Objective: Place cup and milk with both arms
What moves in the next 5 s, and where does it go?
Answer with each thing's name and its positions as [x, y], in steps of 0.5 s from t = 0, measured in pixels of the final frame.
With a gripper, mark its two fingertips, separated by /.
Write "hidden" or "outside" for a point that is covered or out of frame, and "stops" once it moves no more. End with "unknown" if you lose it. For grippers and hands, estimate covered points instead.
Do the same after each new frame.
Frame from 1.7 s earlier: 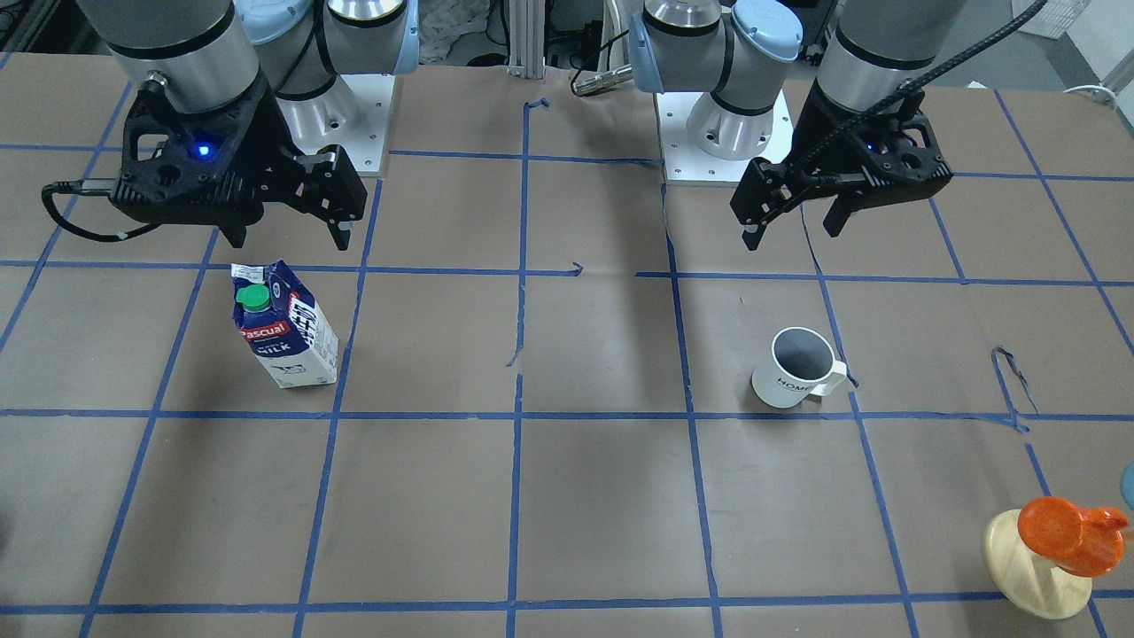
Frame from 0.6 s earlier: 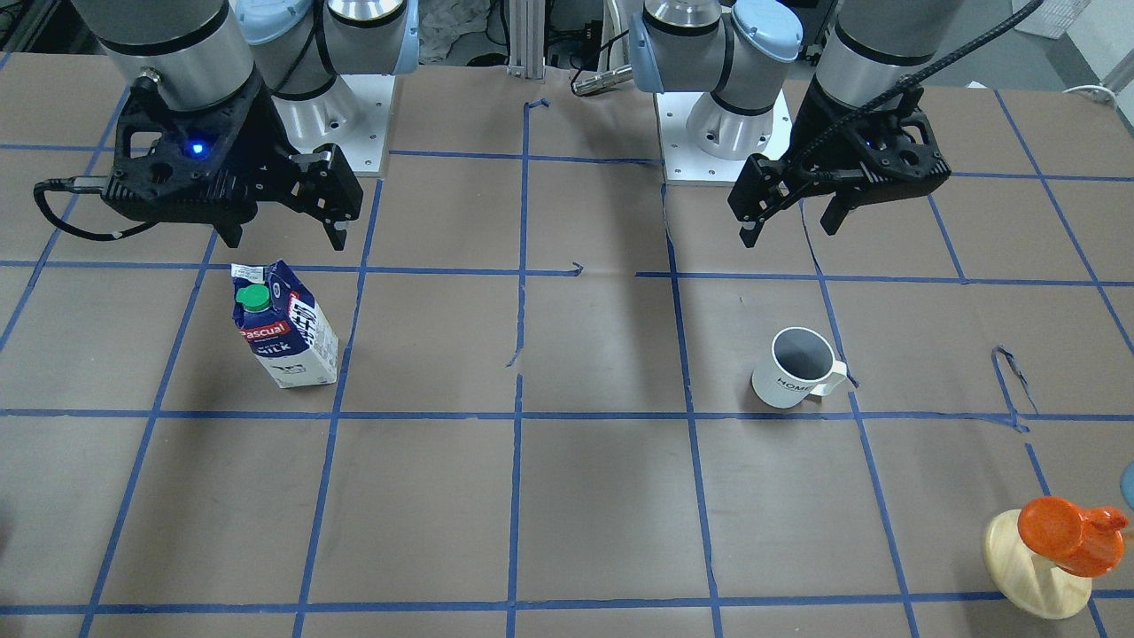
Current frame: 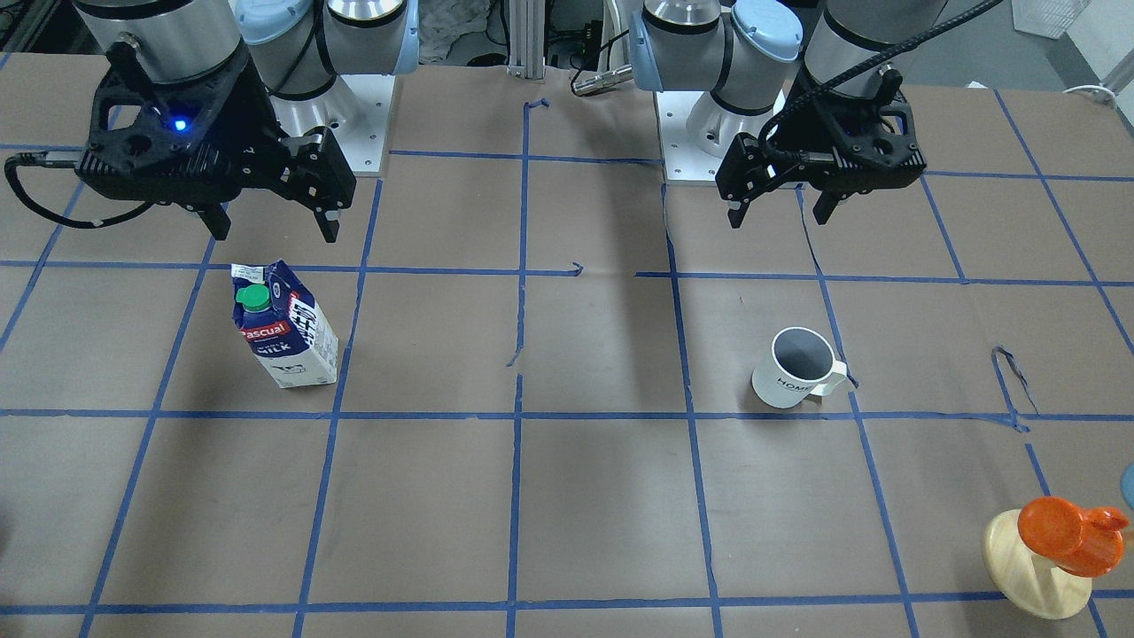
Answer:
white mug: [797, 367] [797, 367] [797, 367] [797, 367] [797, 367] [797, 367] [797, 367] [788, 372] [761, 386] [734, 400] [656, 403]
robot's left gripper: [813, 221]/[736, 224] [813, 224]/[735, 225] [834, 232]/[757, 234] [884, 252]/[814, 262] [878, 288]/[818, 302] [857, 315]/[802, 331] [847, 337]/[797, 354] [825, 354]/[805, 361] [816, 371]/[814, 372] [770, 382]/[767, 384] [648, 374]/[646, 376]
robot's right gripper: [327, 237]/[229, 235] [328, 235]/[227, 233] [330, 245]/[230, 243] [328, 265]/[227, 263] stops

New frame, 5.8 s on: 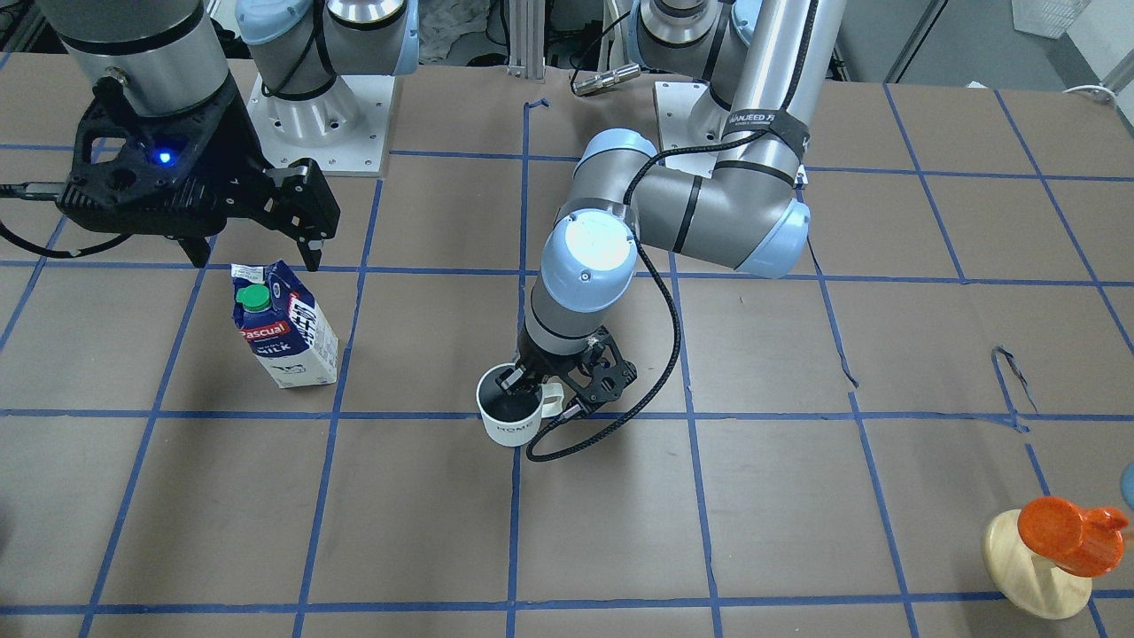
blue and white milk carton: [287, 328] [287, 328] [287, 328] [287, 328] [287, 328] [311, 338] [352, 357] [394, 376] [414, 388] [414, 394] [413, 401]
robot's left gripper: [536, 383]/[533, 385] [569, 377]/[521, 403] [696, 358]/[623, 384] [792, 308]/[710, 326] [802, 263]/[721, 280] [807, 246]/[725, 256] [813, 236]/[732, 240] stops
robot's right gripper: [310, 265]/[208, 261] [308, 269]/[208, 269] [285, 278]/[196, 292] [291, 287]/[211, 302] [292, 290]/[226, 301] [278, 300]/[246, 304] [293, 333]/[261, 332] [395, 343]/[362, 341] [422, 343]/[390, 341] [426, 343]/[390, 341] [435, 344]/[377, 340]

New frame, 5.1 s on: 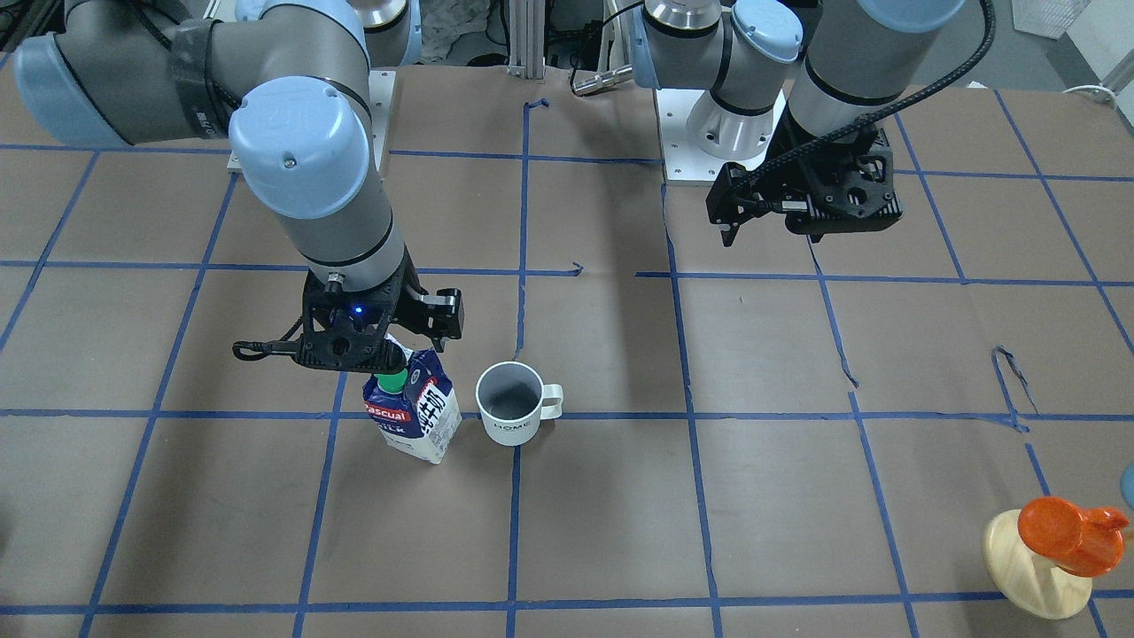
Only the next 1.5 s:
robot's right gripper: [434, 344]/[372, 340] [418, 314]/[328, 312] [336, 274]/[234, 277] [318, 261]/[218, 261]

